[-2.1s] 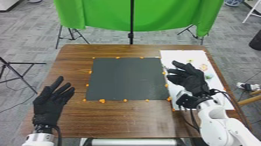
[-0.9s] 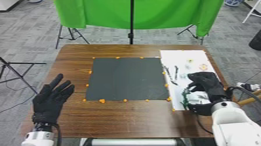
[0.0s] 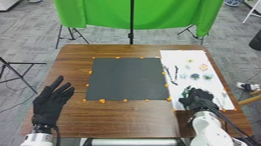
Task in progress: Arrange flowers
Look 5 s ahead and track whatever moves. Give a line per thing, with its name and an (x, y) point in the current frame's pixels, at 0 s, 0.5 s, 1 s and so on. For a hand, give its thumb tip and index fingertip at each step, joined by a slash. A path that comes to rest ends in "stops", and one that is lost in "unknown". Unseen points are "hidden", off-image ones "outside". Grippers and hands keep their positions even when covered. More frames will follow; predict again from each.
green leafy sprig: (186, 98) hidden hidden hidden hidden (106, 90) stops
left black-gloved robot hand: (47, 87)/(62, 77) (46, 87)/(60, 77) (46, 84)/(60, 74) (45, 82)/(60, 72) (46, 78)/(60, 68) (49, 69)/(64, 59) (51, 69)/(66, 60) (44, 79)/(58, 69) (42, 87)/(57, 77) stops
right black-gloved robot hand: (179, 100)/(190, 91) (178, 98)/(181, 87) (151, 90)/(154, 79) (125, 83)/(126, 72) (103, 79)/(103, 68) (102, 87)/(102, 78) (102, 88)/(106, 78) (104, 81)/(115, 71) (134, 77)/(147, 67) (165, 85)/(178, 75) (194, 96)/(206, 86)

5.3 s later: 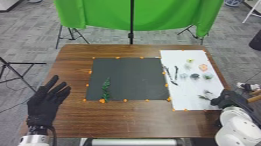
thin branched olive sprig: (213, 99) (208, 98) (180, 92) (135, 89) (124, 88) (124, 89) stops
right black-gloved robot hand: (211, 102)/(223, 92) (210, 98)/(217, 89) (181, 91)/(186, 81) (135, 87)/(138, 77) (121, 85)/(123, 74) (136, 79)/(141, 68) (151, 72)/(159, 61) (166, 65)/(177, 54) (165, 72)/(173, 64) (166, 74)/(171, 66) (161, 77)/(165, 69)

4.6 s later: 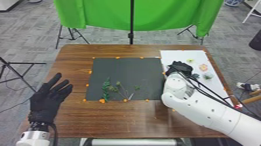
right black-gloved robot hand: (166, 74)/(171, 67) (159, 78)/(163, 70) (152, 82)/(156, 73) (146, 86)/(148, 77) (145, 88)/(148, 78) (145, 85)/(152, 74) (148, 86)/(157, 74) (151, 89)/(162, 78) (156, 85)/(166, 73) (179, 75)/(187, 64) (177, 77)/(183, 68)

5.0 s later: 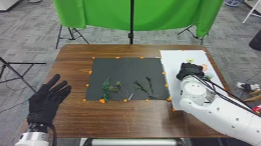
left black-gloved robot hand: (44, 85)/(58, 75) (42, 86)/(57, 76) (39, 85)/(54, 75) (38, 77)/(52, 66) (39, 68)/(55, 58) (39, 68)/(55, 56) (39, 72)/(54, 61) (38, 82)/(52, 71) (38, 85)/(52, 75) stops
right black-gloved robot hand: (177, 77)/(183, 68) (178, 77)/(182, 68) (140, 68)/(142, 58) (97, 80)/(96, 70) (92, 84)/(90, 74) (91, 88)/(89, 76) (89, 88)/(90, 73) (107, 74)/(112, 60) (163, 61)/(168, 53) (182, 72)/(189, 63) (181, 76)/(187, 66)

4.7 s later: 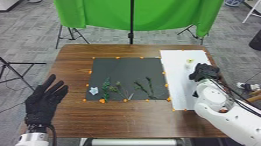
left black-gloved robot hand: (40, 86)/(54, 76) (38, 87)/(53, 76) (38, 85)/(53, 75) (41, 78)/(56, 68) (41, 70)/(56, 59) (43, 71)/(58, 61) (40, 77)/(55, 66) (39, 85)/(53, 74) (40, 86)/(54, 76) stops
right black-gloved robot hand: (190, 77)/(197, 67) (176, 75)/(181, 65) (153, 71)/(156, 62) (107, 65)/(106, 55) (103, 71)/(100, 60) (102, 74)/(101, 64) (110, 67)/(113, 55) (154, 52)/(159, 44) (173, 63)/(179, 54) (193, 75)/(198, 65) (187, 75)/(192, 66)

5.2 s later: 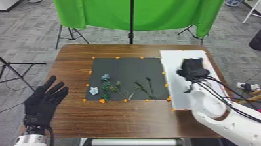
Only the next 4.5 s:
pale mint flower with green base: hidden (117, 64) (111, 80) (110, 84) stops
small greyish-white flower: hidden (188, 67) (188, 67) (188, 67) (188, 67) hidden hidden hidden hidden (131, 81)
right black-gloved robot hand: (177, 73)/(183, 64) (117, 69)/(119, 58) (112, 84)/(111, 73) (112, 87)/(110, 75) (117, 72)/(120, 61) (169, 65)/(174, 54) (185, 66)/(191, 54) (183, 68)/(186, 58) (168, 62)/(171, 53) (138, 78)/(139, 68)

